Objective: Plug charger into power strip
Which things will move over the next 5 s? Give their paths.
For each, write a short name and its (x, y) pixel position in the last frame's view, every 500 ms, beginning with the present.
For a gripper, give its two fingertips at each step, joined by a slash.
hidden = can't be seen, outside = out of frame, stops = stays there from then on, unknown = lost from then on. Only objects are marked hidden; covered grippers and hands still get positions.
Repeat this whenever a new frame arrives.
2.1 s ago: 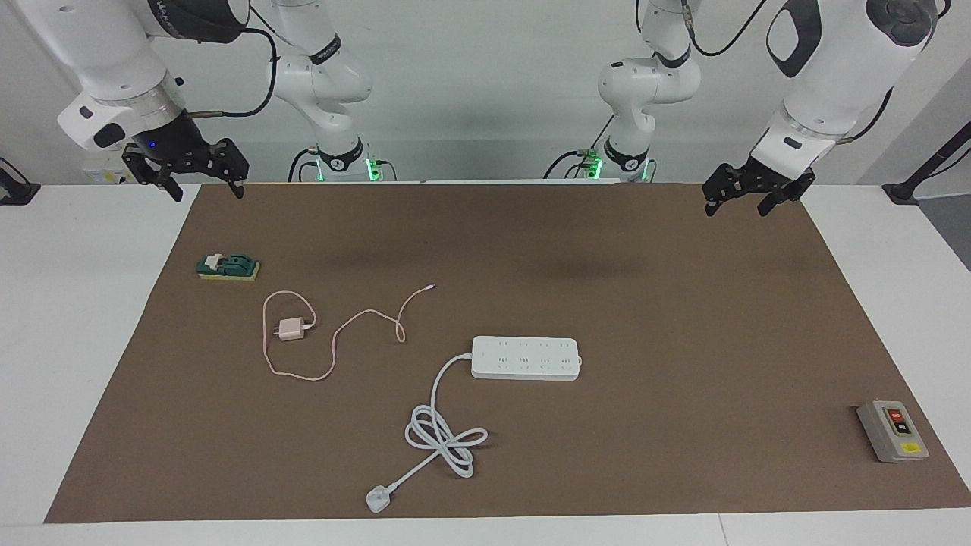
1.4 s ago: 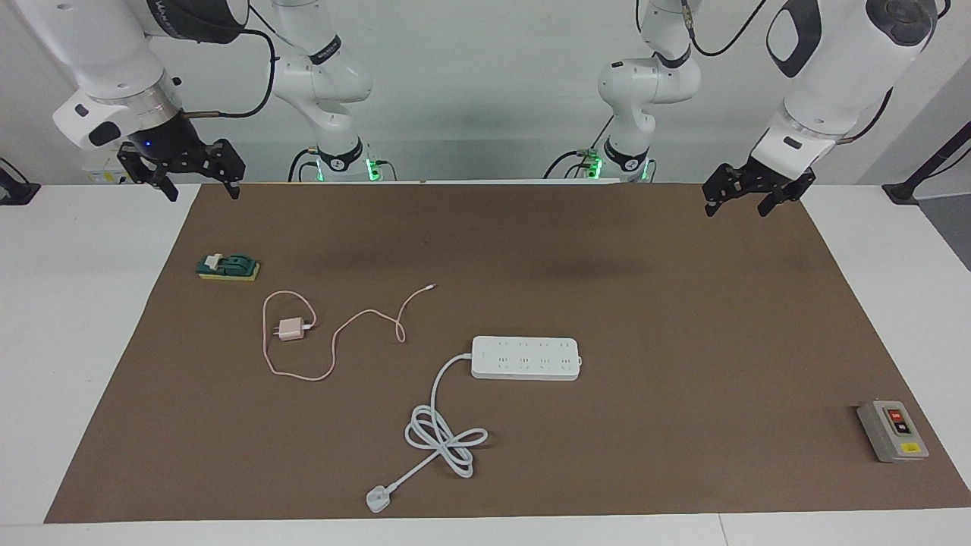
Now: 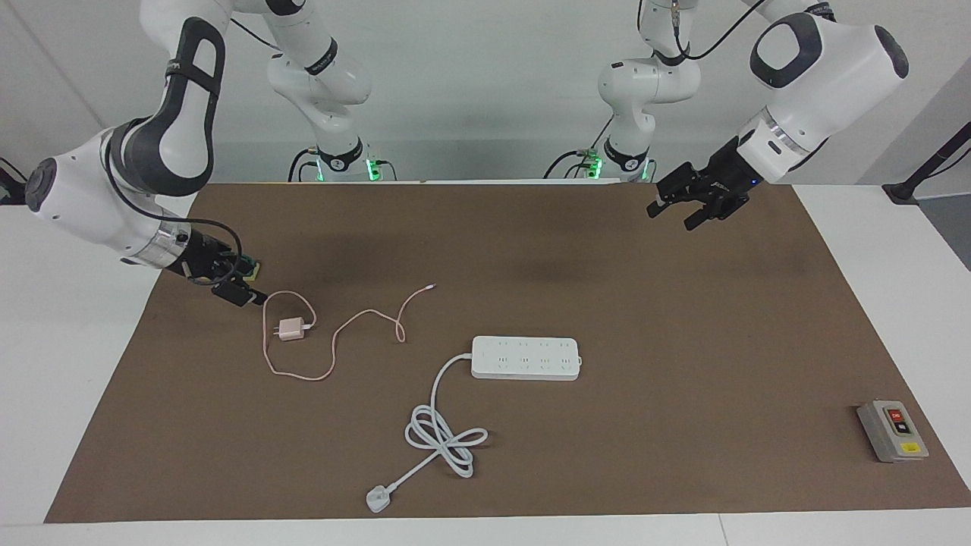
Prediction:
pink charger with cable: (291, 328) (291, 328) (291, 328) (291, 328) (291, 325) (291, 323) (295, 320) (303, 317) (355, 300) (414, 288) (461, 285)
robot's left gripper: (653, 213)/(687, 225) (602, 208)/(618, 233) (555, 225)/(560, 254) (542, 253)/(538, 282) (516, 252)/(510, 282) (516, 255)/(510, 284) (513, 256)/(509, 285) (509, 256)/(505, 285) (500, 255)/(496, 283) stops
robot's right gripper: (250, 271)/(264, 299) (267, 296)/(269, 331) (280, 306)/(281, 342) (288, 306)/(289, 342) (290, 306)/(291, 342) (290, 312)/(290, 340) (289, 317)/(289, 335) (299, 313)/(298, 332) (349, 293)/(350, 313) (409, 283)/(410, 303) (456, 278)/(455, 299)

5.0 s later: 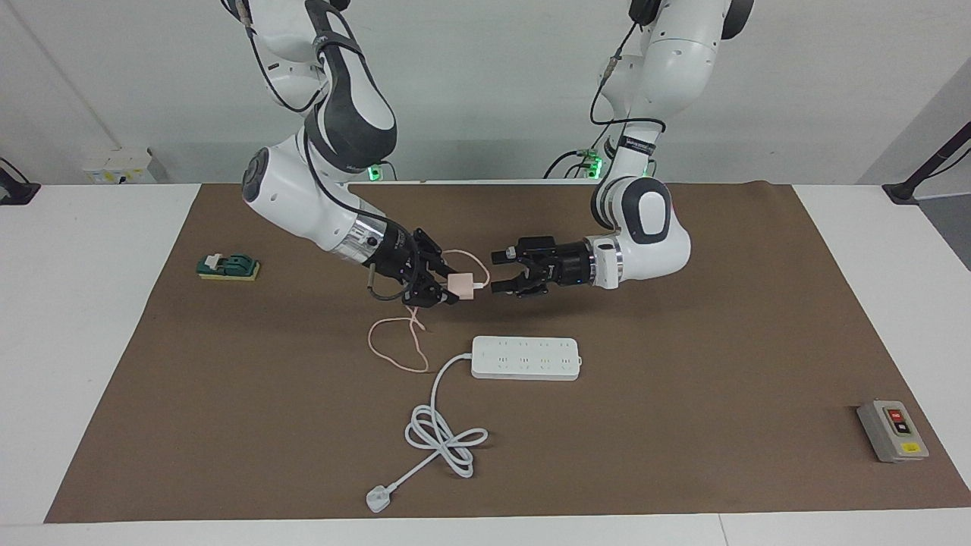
pink charger with cable: (460, 285) (486, 277) (494, 275) (496, 275) (496, 275) (496, 275) (496, 275) (495, 274) (513, 279) (543, 290) (608, 278)
robot's left gripper: (497, 261)/(495, 288) (493, 261)/(492, 288) (492, 262)/(492, 290) (490, 263)/(490, 291) (491, 263)/(491, 291) (507, 266)/(504, 294) (497, 275)/(497, 287) (496, 276)/(496, 286) (501, 278)/(501, 288) (542, 294)/(545, 304) (614, 284)/(622, 290)
robot's right gripper: (454, 279)/(454, 299) (479, 270)/(481, 290) (489, 267)/(491, 287) (488, 267)/(490, 287) (488, 267)/(491, 287) (488, 267)/(491, 287) (487, 267)/(490, 287) (487, 267)/(490, 289) (478, 261)/(480, 301) (443, 271)/(437, 313) (399, 262)/(395, 299)

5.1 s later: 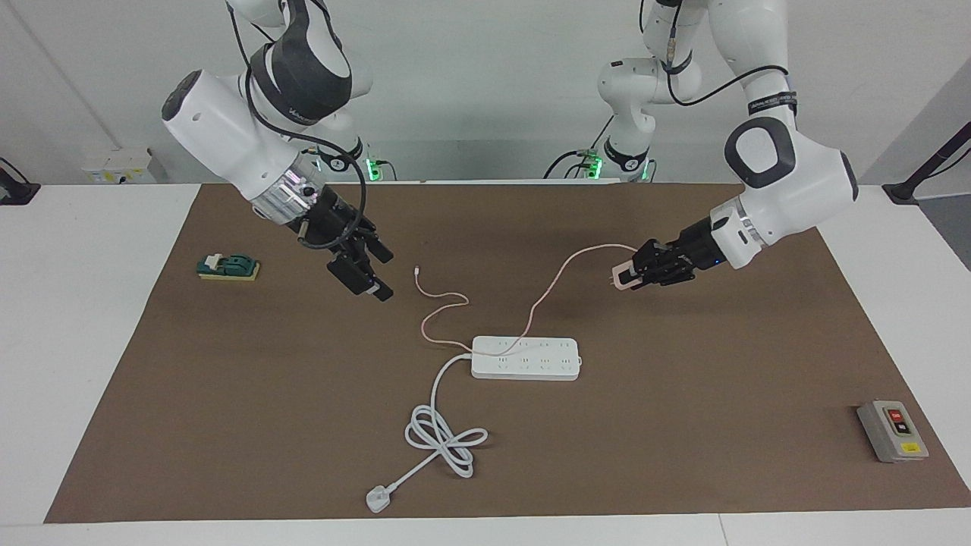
pink charger with cable: (625, 275) (642, 252) (645, 260) (644, 268) (640, 273) (624, 282) (595, 305) (586, 332) (580, 339) (513, 331) (539, 348)
robot's left gripper: (625, 279)/(634, 283) (641, 258)/(653, 260) (655, 273)/(667, 272) (647, 275)/(656, 268) (649, 287)/(654, 277) (634, 293)/(635, 281) (606, 315)/(605, 302) (590, 345)/(588, 331) (601, 350)/(599, 337) (522, 339)/(521, 325) (545, 358)/(542, 344)
robot's right gripper: (386, 260)/(387, 294) (313, 255)/(341, 270) (247, 244)/(296, 245) (222, 207)/(275, 207) (218, 195)/(273, 197) (218, 193)/(272, 195) stops

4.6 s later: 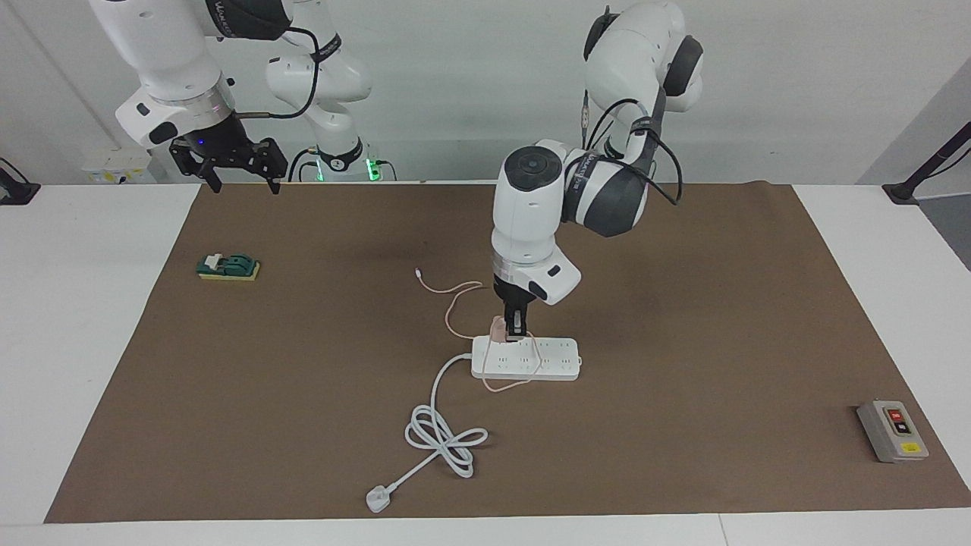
pink charger with cable: (501, 329) (545, 351) (565, 343) (569, 334) (584, 326) (677, 298) (760, 296) (737, 334) (646, 344) (584, 337) (567, 328)
robot's left gripper: (514, 339)/(513, 326) (554, 362)/(552, 348) (577, 352)/(575, 338) (577, 344)/(576, 330) (593, 342)/(594, 329) (679, 310)/(685, 297) (781, 300)/(788, 288) (757, 350)/(754, 337) (661, 351)/(656, 339) (592, 352)/(590, 339) (575, 336)/(574, 323)

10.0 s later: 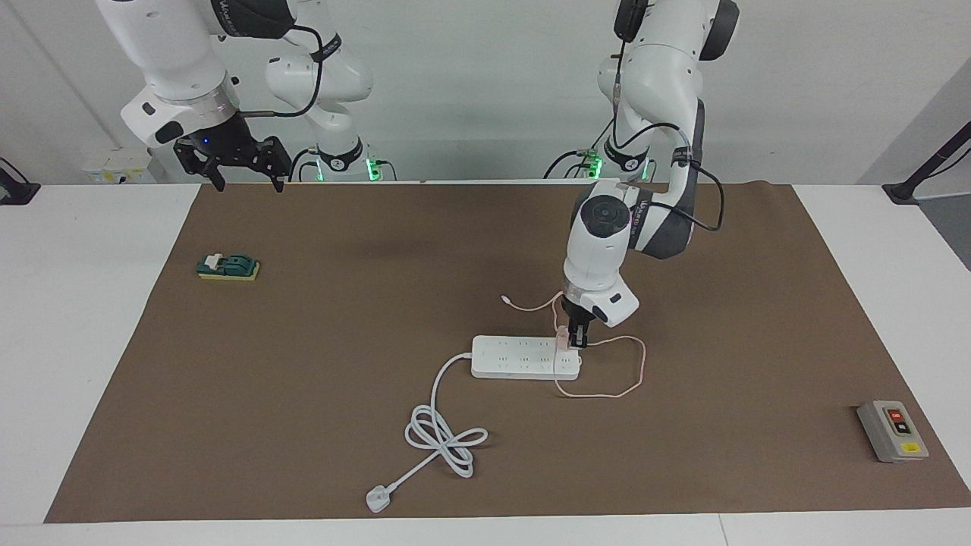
robot's left gripper: (573, 347)/(573, 335) (572, 346)/(572, 334) (572, 346)/(572, 334) (572, 346)/(572, 334) (572, 346)/(572, 334) (573, 346)/(572, 334) (574, 349)/(574, 336) (574, 349)/(574, 336) (574, 355)/(574, 328) (588, 354)/(588, 316) (645, 312)/(657, 275)

